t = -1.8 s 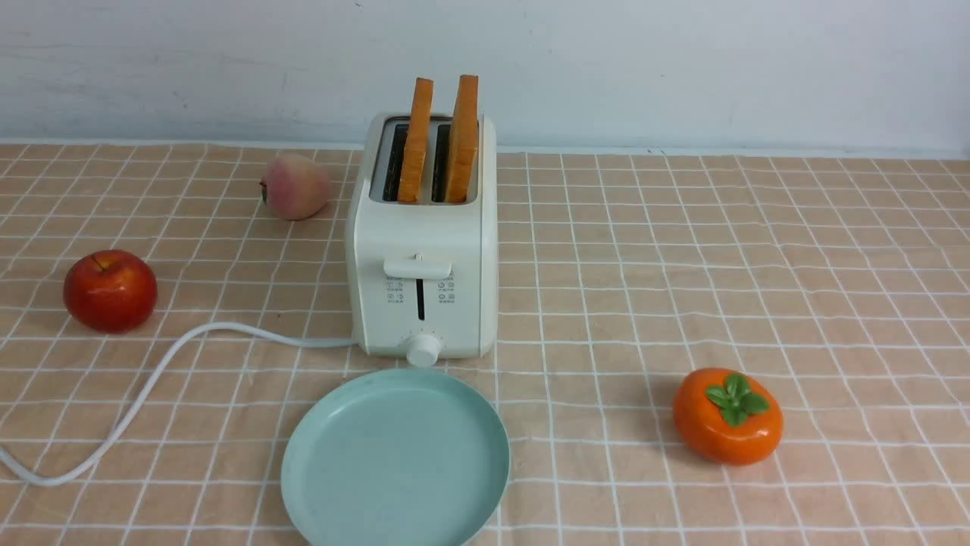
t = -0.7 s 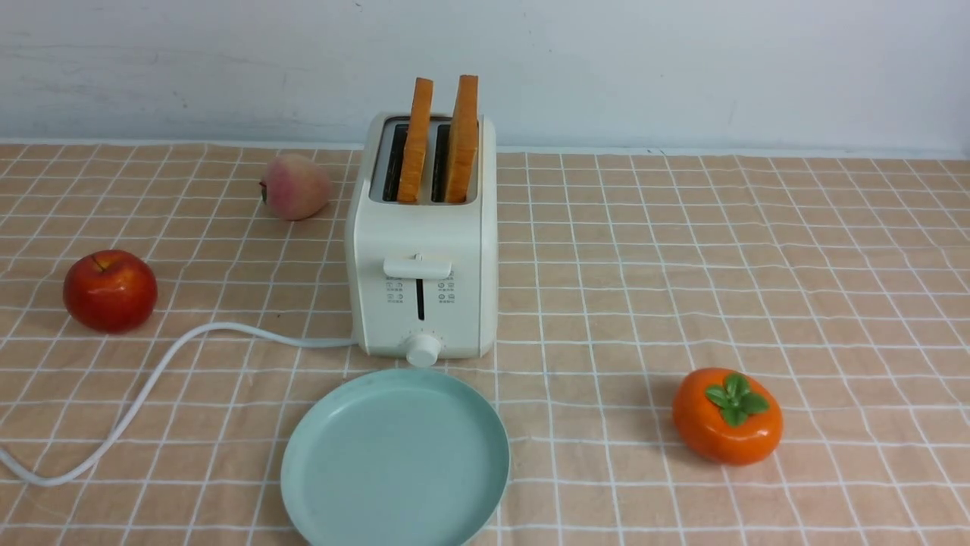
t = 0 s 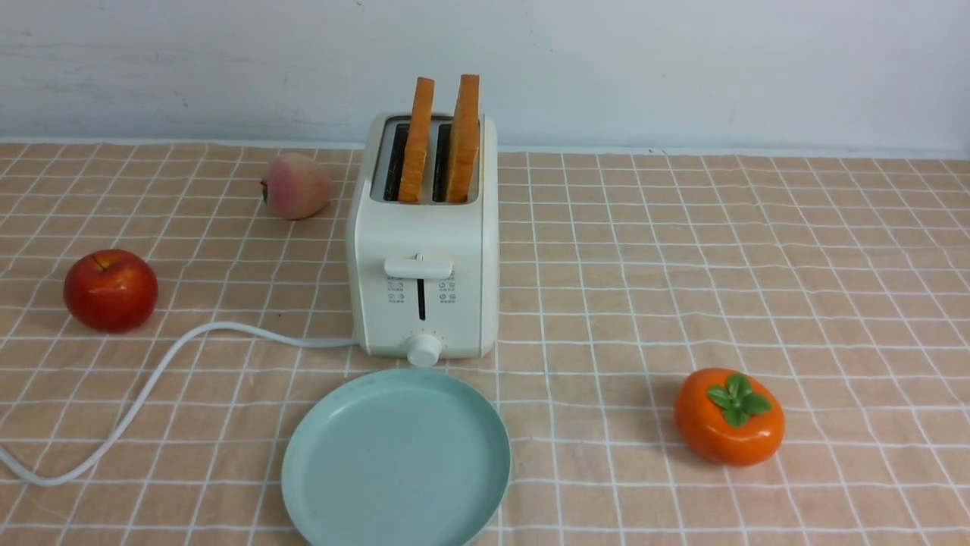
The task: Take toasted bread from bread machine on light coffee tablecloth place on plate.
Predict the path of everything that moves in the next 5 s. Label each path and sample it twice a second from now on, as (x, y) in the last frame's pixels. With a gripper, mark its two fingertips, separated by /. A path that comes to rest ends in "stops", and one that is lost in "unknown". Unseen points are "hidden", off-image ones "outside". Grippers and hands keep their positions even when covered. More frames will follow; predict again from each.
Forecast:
toasted bread slice: (415, 147) (415, 147) (415, 147) (415, 147) (405, 130) (370, 116) (409, 357) (441, 432) (419, 449) (405, 460) (405, 460)
robot's left gripper: outside (2, 440)/(2, 440) (247, 184)/(247, 184) (368, 128)/(417, 128) (399, 149)/(427, 149) (311, 11)/(326, 9) (377, 355)/(388, 351) (402, 420)/(416, 416) (256, 472)/(313, 466) (83, 394)/(83, 394) outside
robot's right gripper: outside outside (878, 384)/(879, 384) (876, 370)/(878, 370) (878, 355)/(881, 356) (875, 354)/(880, 355) (857, 372)/(864, 374) (848, 370)/(856, 373) (854, 323)/(864, 327) (688, 246)/(690, 246) (487, 106)/(542, 114)

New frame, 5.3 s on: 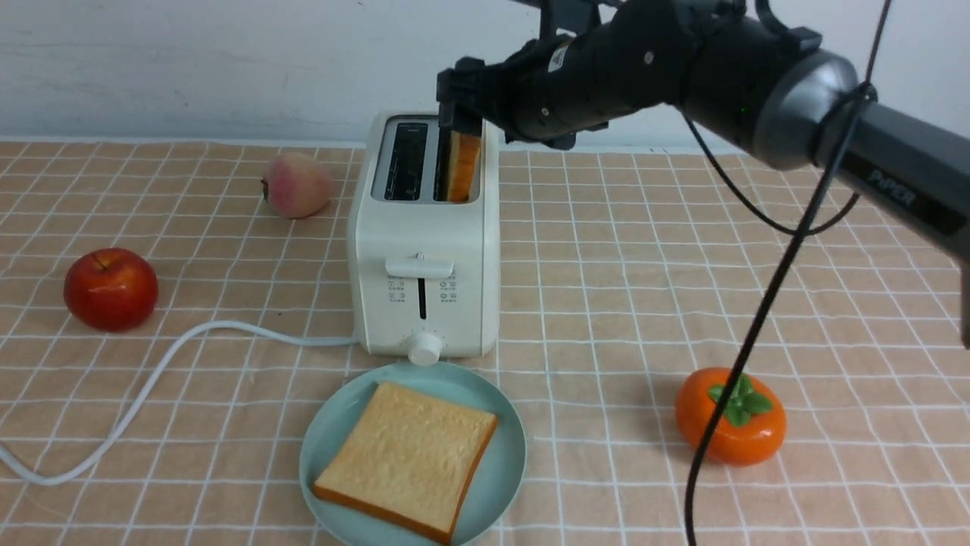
toasted bread slice: (462, 146) (558, 72) (557, 175) (444, 404) (401, 423) (436, 443) stops
robot's right gripper: (447, 121)/(506, 130) outside (628, 106)/(639, 104) (435, 314)/(442, 315) (418, 373)/(436, 378) (521, 337)/(574, 347) outside outside outside outside outside

